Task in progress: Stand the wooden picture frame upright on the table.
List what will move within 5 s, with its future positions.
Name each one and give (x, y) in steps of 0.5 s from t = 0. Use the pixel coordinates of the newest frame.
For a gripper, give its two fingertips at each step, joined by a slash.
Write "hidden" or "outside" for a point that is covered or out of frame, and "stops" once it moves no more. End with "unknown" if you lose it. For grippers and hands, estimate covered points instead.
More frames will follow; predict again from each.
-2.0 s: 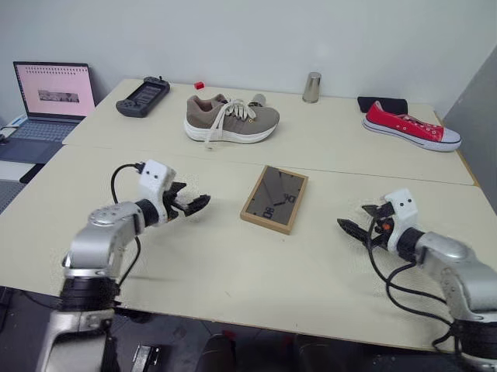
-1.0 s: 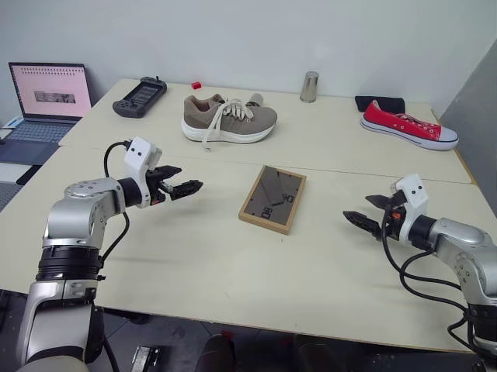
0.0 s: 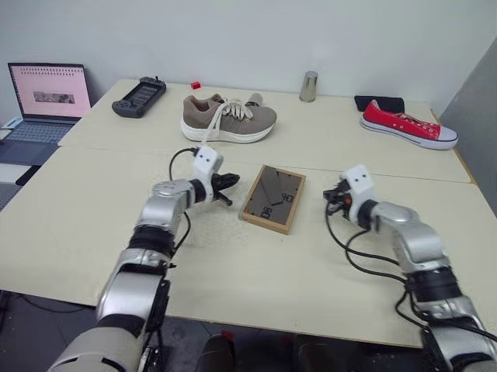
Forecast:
wooden picture frame: (273, 199) (270, 204) (273, 221) (271, 229) (271, 231) (274, 229) (272, 229) (272, 229) (270, 229) (260, 226) (256, 223)
left gripper: (239, 178)/(237, 176) (248, 191)/(247, 189) (248, 213)/(247, 210) (247, 223)/(245, 220) (235, 207)/(234, 205) (249, 202)/(248, 199) (232, 207)/(230, 205) (232, 221)/(230, 220) (244, 230)/(241, 229) (255, 234)/(250, 236) (260, 239)/(256, 241)
right gripper: (323, 195)/(325, 192) (297, 198)/(299, 196) (299, 213)/(300, 210) (295, 222)/(297, 220) (306, 223)/(308, 221) (307, 226)/(309, 223) (321, 220)/(324, 218) (313, 226)/(316, 225) (306, 230)/(308, 228) (291, 232)/(293, 230) (283, 233)/(284, 231)

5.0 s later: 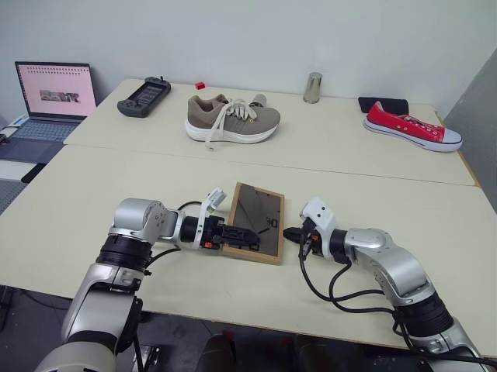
wooden picture frame: (256, 223) (261, 212) (259, 183) (265, 176) (264, 177) (265, 181) (268, 184) (276, 196) (276, 191) (276, 192) (283, 172)
left gripper: (260, 239)/(256, 241) (263, 234)/(258, 236) (262, 210)/(258, 212) (268, 204)/(264, 206) (267, 205)/(264, 207) (269, 207)/(265, 209) (274, 207)/(269, 209) (280, 216)/(276, 218) (282, 210)/(276, 214) (266, 192)/(260, 205) (226, 202)/(207, 198)
right gripper: (283, 233)/(284, 231) (286, 226)/(288, 222) (290, 191)/(298, 180) (257, 179)/(271, 161) (261, 181)/(281, 162) (309, 189)/(325, 163) (307, 184)/(318, 172) (283, 168)/(286, 194) (286, 171)/(287, 186) (287, 174)/(288, 188) (281, 191)/(289, 180)

